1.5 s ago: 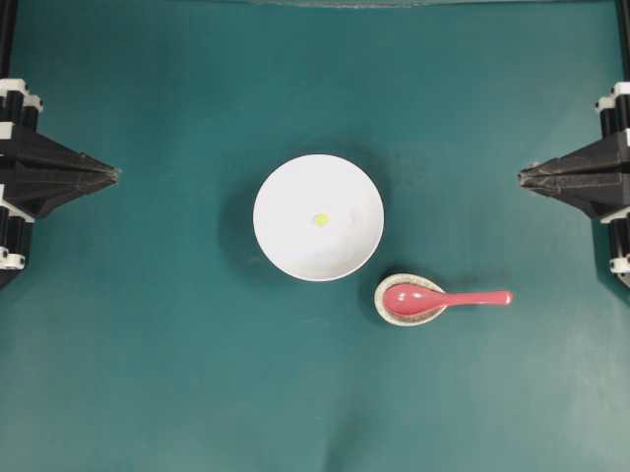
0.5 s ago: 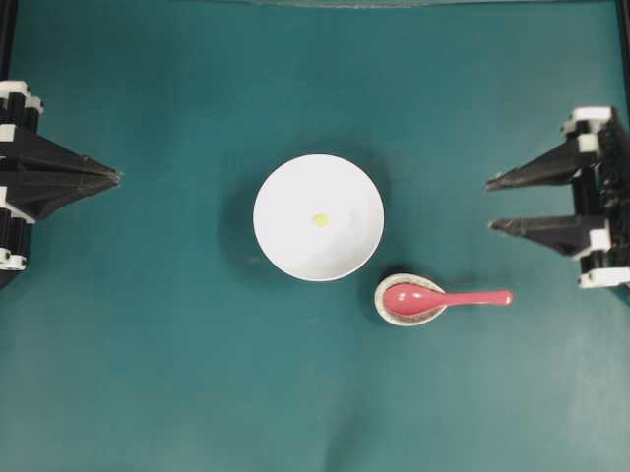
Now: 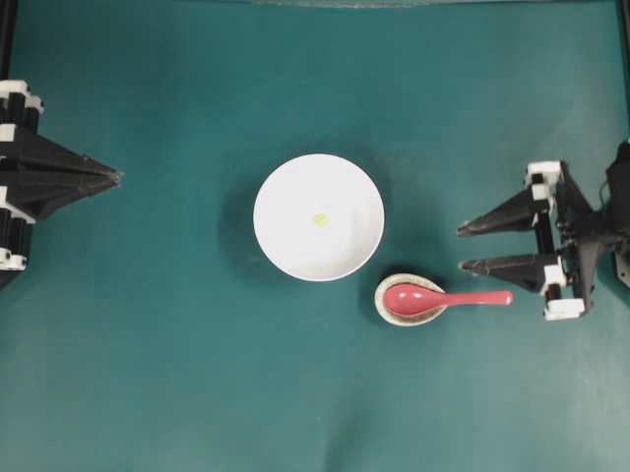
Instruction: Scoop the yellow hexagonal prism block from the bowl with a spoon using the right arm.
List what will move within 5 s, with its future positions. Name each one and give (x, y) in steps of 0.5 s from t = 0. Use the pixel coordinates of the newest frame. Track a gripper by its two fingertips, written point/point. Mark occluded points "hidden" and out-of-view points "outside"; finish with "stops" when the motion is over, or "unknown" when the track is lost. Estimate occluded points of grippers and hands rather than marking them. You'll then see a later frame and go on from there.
robot's left gripper: (110, 162)/(109, 172) (112, 163)/(111, 174) (113, 163)/(113, 174) (115, 165)/(114, 175) (117, 166)/(116, 177) (117, 167)/(117, 178) (119, 168)/(118, 179) stops
robot's right gripper: (472, 279)/(464, 219) (461, 315)/(456, 259) (462, 322)/(459, 269) (463, 323)/(460, 271) (462, 314)/(460, 281) (466, 312)/(464, 279) (456, 304)/(455, 276) (456, 304)/(456, 282) (462, 306)/(462, 270) (464, 315)/(463, 266) (471, 316)/(470, 267)

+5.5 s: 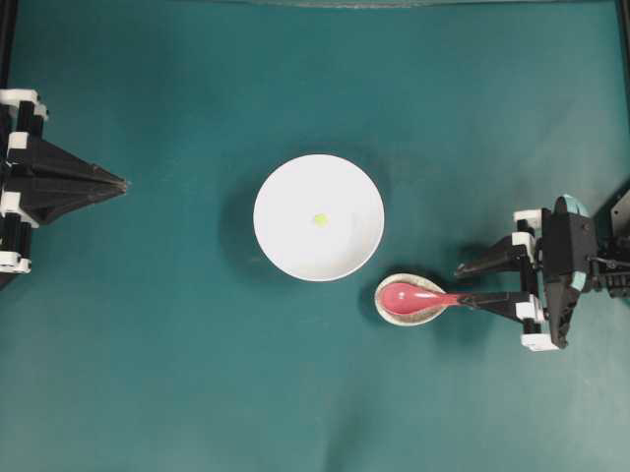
red spoon: (438, 299) (438, 299) (438, 299) (438, 299) (438, 300) (432, 295) (398, 244) (370, 212) (362, 216) (354, 223) (333, 216)
yellow hexagonal block: (320, 219) (320, 219) (320, 219) (320, 219) (320, 219) (320, 219) (320, 219) (320, 219) (320, 219) (314, 216) (295, 209)
robot's right gripper: (463, 312)/(462, 262) (453, 319)/(450, 268) (454, 322)/(452, 272) (457, 323)/(455, 274) (457, 315)/(455, 282) (461, 316)/(458, 281) (424, 263)/(425, 227) (391, 215)/(396, 183) (376, 213)/(383, 181) (368, 232)/(374, 201) (338, 222)/(345, 191)

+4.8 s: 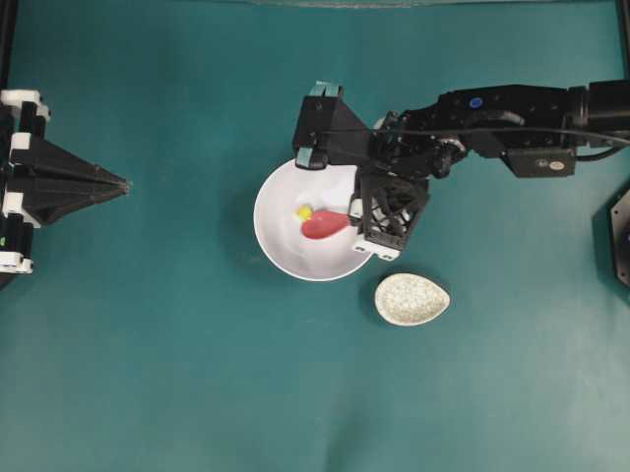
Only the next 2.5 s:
red spoon: (341, 220) (322, 210) (317, 202) (320, 196) (331, 186) (348, 173)
yellow hexagonal block: (304, 212) (283, 203) (278, 199) (282, 195) (292, 185) (305, 171)
robot's right gripper: (352, 229)/(359, 198) (328, 216)/(335, 185) (325, 211)/(332, 179) (335, 202)/(342, 171) (351, 204)/(357, 168) (379, 192)/(383, 152)

